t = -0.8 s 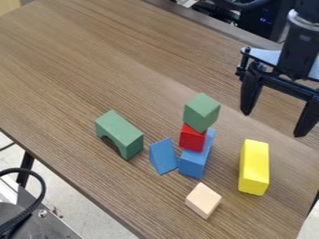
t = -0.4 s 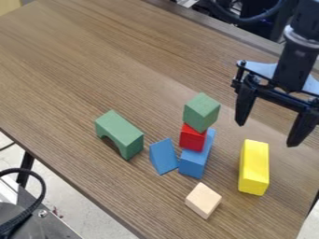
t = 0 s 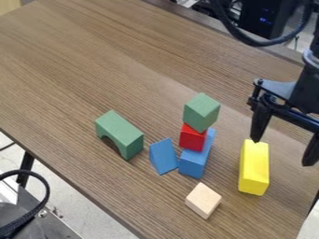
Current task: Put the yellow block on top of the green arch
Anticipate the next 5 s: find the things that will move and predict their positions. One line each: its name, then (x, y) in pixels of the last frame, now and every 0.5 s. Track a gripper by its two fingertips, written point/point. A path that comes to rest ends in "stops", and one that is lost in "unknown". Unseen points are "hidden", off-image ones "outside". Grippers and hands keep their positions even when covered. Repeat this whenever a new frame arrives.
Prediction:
yellow block: (254, 167) (254, 167) (254, 167) (255, 163) (261, 143) (267, 122) (273, 102) (221, 79) (169, 55) (144, 59) (137, 79)
black gripper: (255, 142)/(306, 166) (251, 160)/(301, 180) (244, 164)/(289, 181) (240, 160)/(279, 175) (245, 139)/(283, 154) (250, 119)/(286, 134) (255, 98)/(289, 113) (203, 78)/(237, 86) (151, 58)/(186, 58) (128, 63)/(161, 58) (124, 84)/(155, 78)

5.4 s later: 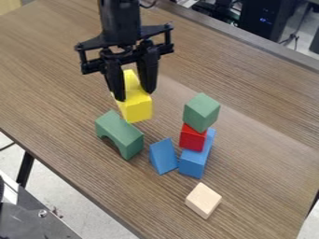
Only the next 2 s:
yellow block: (131, 96) (132, 101) (128, 113) (123, 120) (125, 121)
black gripper: (121, 101)/(150, 93) (126, 108)/(152, 98) (123, 121)/(148, 109) (118, 129)/(142, 116) (121, 130)/(145, 116)

